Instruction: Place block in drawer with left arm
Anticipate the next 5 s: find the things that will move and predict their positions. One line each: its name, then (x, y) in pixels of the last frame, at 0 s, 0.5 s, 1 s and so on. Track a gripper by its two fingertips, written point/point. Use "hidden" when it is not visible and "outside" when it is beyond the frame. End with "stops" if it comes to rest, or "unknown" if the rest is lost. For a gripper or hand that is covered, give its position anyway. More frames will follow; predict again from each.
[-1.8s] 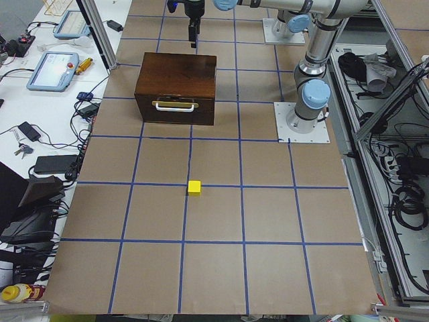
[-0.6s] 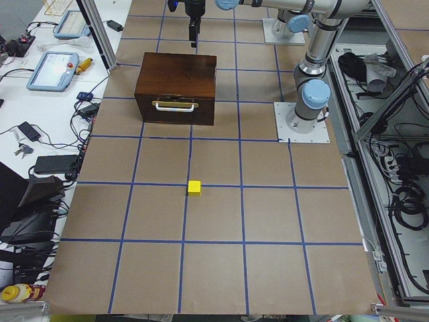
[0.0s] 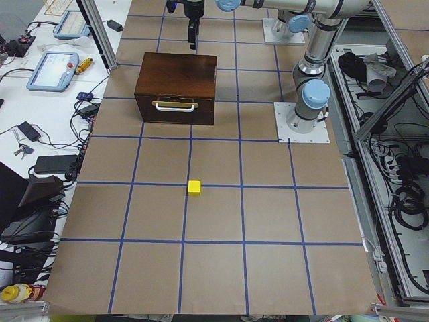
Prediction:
wooden drawer with white handle: (175, 103) (175, 103) (175, 103) (175, 103) (175, 103) (175, 103) (175, 103) (175, 106) (174, 110) (174, 114) (173, 119)
robot's left gripper: (193, 50)/(196, 37) (188, 66)/(191, 51) (186, 98)/(188, 82) (180, 120)/(184, 102) (175, 124)/(178, 105) (174, 125)/(177, 107) (174, 127)/(176, 109) (173, 130)/(176, 111) (174, 138)/(177, 119) (177, 150)/(179, 131) (179, 157)/(181, 137)

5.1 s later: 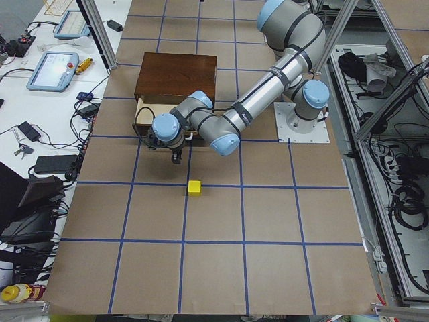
robot's left gripper: (180, 157)/(181, 138) (180, 158)/(182, 138) (185, 146)/(187, 125) (198, 127)/(199, 106) (213, 110)/(214, 90) (208, 84)/(207, 66) (203, 59)/(202, 44) (201, 59)/(200, 46) (199, 59)/(199, 46) (198, 61)/(199, 47) (200, 77)/(203, 63)

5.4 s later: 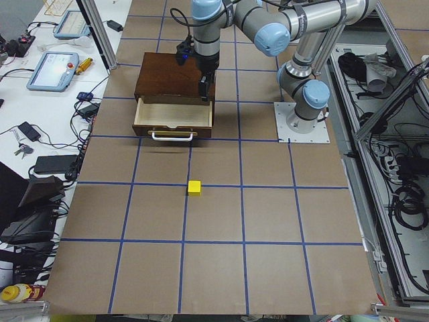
robot's left gripper: (206, 102)/(211, 85) (211, 136)/(223, 119) (197, 160)/(217, 148) (187, 179)/(209, 173) (185, 186)/(206, 184) (184, 189)/(205, 186) (186, 190)/(206, 187) (186, 188)/(205, 186) (187, 188)/(203, 186) stops

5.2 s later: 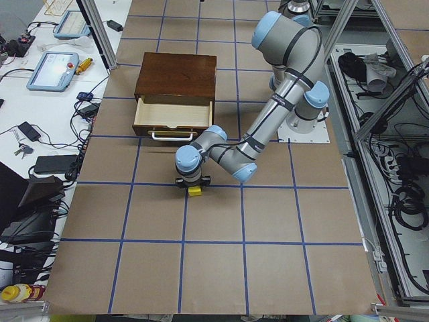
yellow block: (194, 188) (192, 179) (189, 171) (184, 152) (176, 123) (174, 113) (178, 116) stops
robot's left gripper: (190, 188)/(201, 187) (188, 187)/(200, 187) (185, 177)/(198, 177) (175, 145)/(188, 145) (167, 113)/(180, 114) (171, 114)/(182, 113) (166, 107)/(184, 106) (174, 85)/(196, 82) (191, 73)/(210, 63) (199, 70)/(206, 54) (198, 61)/(199, 45)

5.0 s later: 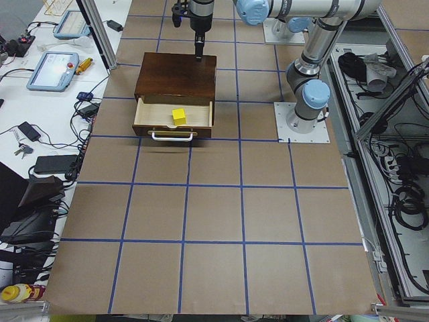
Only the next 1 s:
robot's left gripper: (199, 62)/(200, 46) (199, 53)/(199, 38) (197, 51)/(199, 38)

